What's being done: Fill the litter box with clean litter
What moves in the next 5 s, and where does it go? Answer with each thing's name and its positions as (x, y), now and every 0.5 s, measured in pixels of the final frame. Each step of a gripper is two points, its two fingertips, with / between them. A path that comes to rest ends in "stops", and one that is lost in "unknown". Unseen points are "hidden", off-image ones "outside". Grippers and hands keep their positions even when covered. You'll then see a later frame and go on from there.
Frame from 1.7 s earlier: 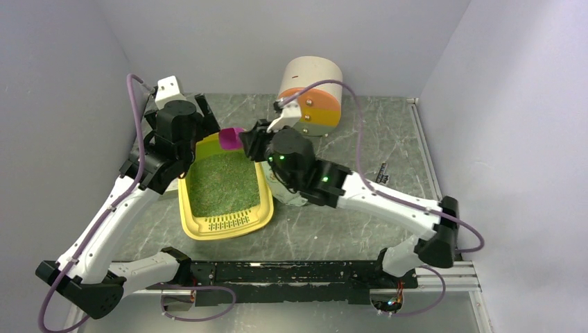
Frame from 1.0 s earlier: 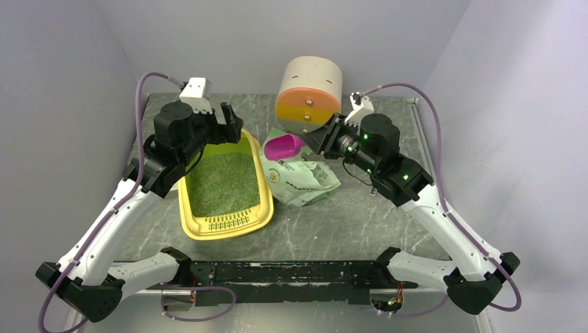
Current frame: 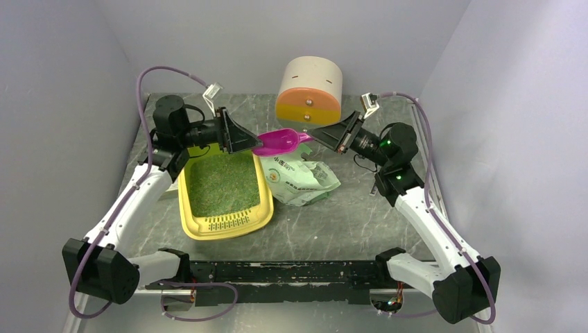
robot's left gripper: (258, 139)/(262, 143) (265, 142)/(265, 143) (264, 141)/(264, 142) (266, 143)/(267, 144) (268, 144)/(268, 144) stops
robot's right gripper: (308, 131)/(309, 132) (309, 134)/(310, 134) (310, 150)/(313, 147) (316, 148)/(316, 146) stops

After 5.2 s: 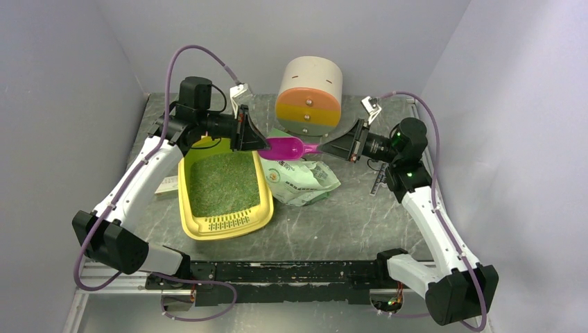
magenta plastic scoop: (292, 149) (299, 147) (327, 153) (340, 172) (332, 178) (319, 178) (319, 176) (315, 178) (316, 178) (310, 177) (310, 176)
robot's left gripper: (271, 146)/(271, 147) (268, 132)/(275, 146) (252, 119)/(268, 132) (255, 126)/(270, 137) (260, 137)/(274, 148) (264, 144)/(276, 154) (272, 156)/(275, 160) (275, 158)/(276, 158) (275, 157)/(276, 158) (273, 155)/(278, 160) (275, 156)/(280, 162)
robot's right gripper: (317, 147)/(318, 147) (322, 147)/(324, 147) (354, 149)/(359, 151) (353, 171)/(358, 174) (342, 173)/(347, 176) (320, 175)/(325, 177) (324, 169)/(330, 171) (317, 173)/(323, 174) (316, 171)/(322, 172) (312, 173)/(318, 174) (314, 173)/(317, 177)

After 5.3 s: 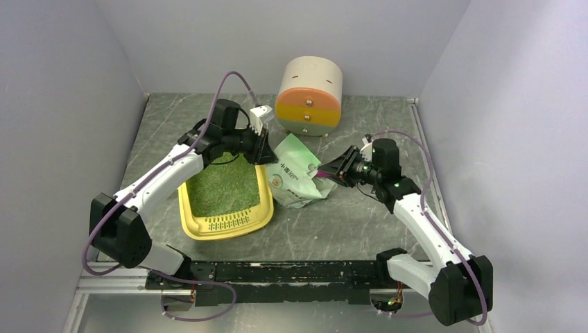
magenta plastic scoop: (311, 176) (309, 176) (307, 176) (307, 175) (310, 175) (319, 177) (329, 179) (339, 181) stops
robot's left gripper: (277, 159)/(279, 160) (278, 157)/(279, 157) (278, 155)/(279, 155) (279, 154)/(279, 154) (279, 154)/(279, 154) (278, 153)/(279, 153) (276, 151)/(276, 151) (275, 151)/(275, 151) (275, 151)/(276, 151) (273, 146)/(284, 155) (286, 148)/(288, 152)
robot's right gripper: (320, 168)/(323, 172) (322, 172)/(328, 174) (311, 172)/(316, 174) (313, 173)/(316, 177) (318, 173)/(318, 177) (338, 173)/(338, 177) (355, 178)/(354, 182) (358, 178)/(358, 181) (350, 180)/(349, 184) (348, 179)/(348, 182) (355, 181)/(354, 185)

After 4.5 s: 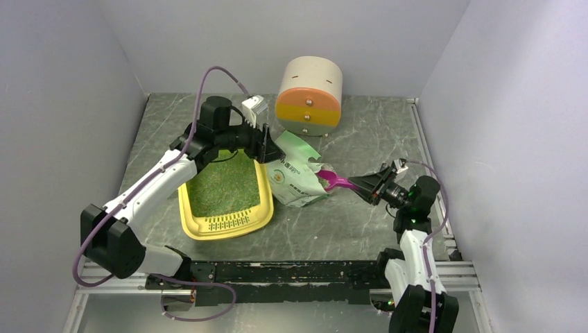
magenta plastic scoop: (334, 181) (338, 182) (338, 183) (336, 181) (336, 179) (337, 176) (337, 173) (335, 170) (329, 169) (313, 175) (295, 178)
robot's left gripper: (274, 145)/(285, 155) (287, 149)/(288, 152) (277, 149)/(277, 149) (273, 146)/(273, 146) (271, 144)/(271, 144) (271, 144)/(271, 144) (270, 144)/(270, 144) (270, 143)/(271, 143) (270, 143)/(273, 145) (262, 137)/(275, 142) (239, 124)/(259, 126)
robot's right gripper: (349, 179)/(348, 182) (355, 181)/(354, 185) (359, 184)/(357, 188) (359, 185)/(357, 189) (360, 183)/(358, 187) (360, 181)/(358, 185) (362, 178)/(360, 182) (362, 175)/(360, 178) (359, 172)/(357, 176) (342, 176)/(340, 179) (326, 176)/(325, 180)

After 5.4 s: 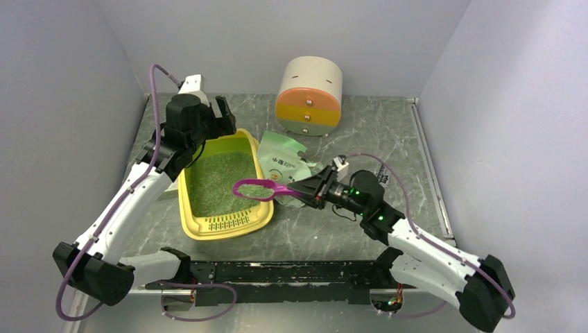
magenta plastic scoop: (261, 190) (241, 172) (229, 158) (221, 158) (219, 155) (229, 150) (238, 150) (247, 149) (250, 153) (241, 165) hidden
robot's left gripper: (206, 121)/(233, 117) (176, 127)/(205, 116) (167, 125)/(198, 114) (171, 125)/(202, 116) (172, 125)/(204, 116) (176, 124)/(208, 116) (179, 124)/(211, 117) (181, 123)/(213, 116) (182, 124)/(213, 117) (177, 125)/(208, 115) (171, 125)/(202, 114)
robot's right gripper: (289, 185)/(289, 189) (262, 171)/(265, 175) (244, 158)/(248, 161) (232, 155)/(236, 158) (225, 151)/(230, 154) (235, 147)/(241, 149) (253, 145)/(259, 147) (258, 147)/(264, 149) (257, 147)/(264, 148) (238, 154)/(244, 153) (231, 157)/(238, 155)

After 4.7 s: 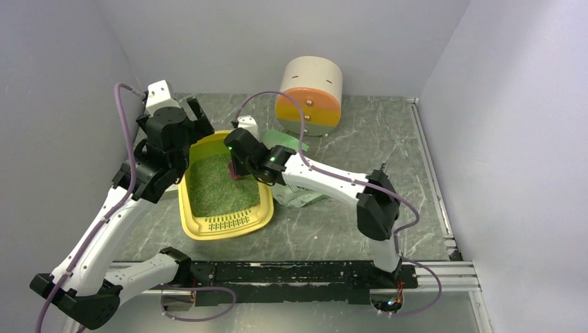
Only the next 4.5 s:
magenta plastic scoop: (237, 169) hidden hidden hidden hidden (247, 162) (288, 172) (329, 166) (333, 168) (329, 171)
robot's left gripper: (171, 125)/(202, 114) (171, 125)/(202, 114) (166, 126)/(197, 114) (165, 127)/(196, 115) (166, 127)/(198, 115) (172, 127)/(203, 116) (198, 120)/(228, 116) (236, 129)/(260, 132) (245, 131)/(267, 136) (249, 131)/(271, 138)
robot's right gripper: (235, 164)/(241, 163) (238, 154)/(244, 152) (238, 157)/(245, 156) (235, 161)/(242, 159) (236, 158)/(242, 157) (247, 161)/(254, 160) (297, 177)/(302, 177) (340, 165)/(347, 166) (342, 166)/(349, 167) (335, 169)/(342, 170)

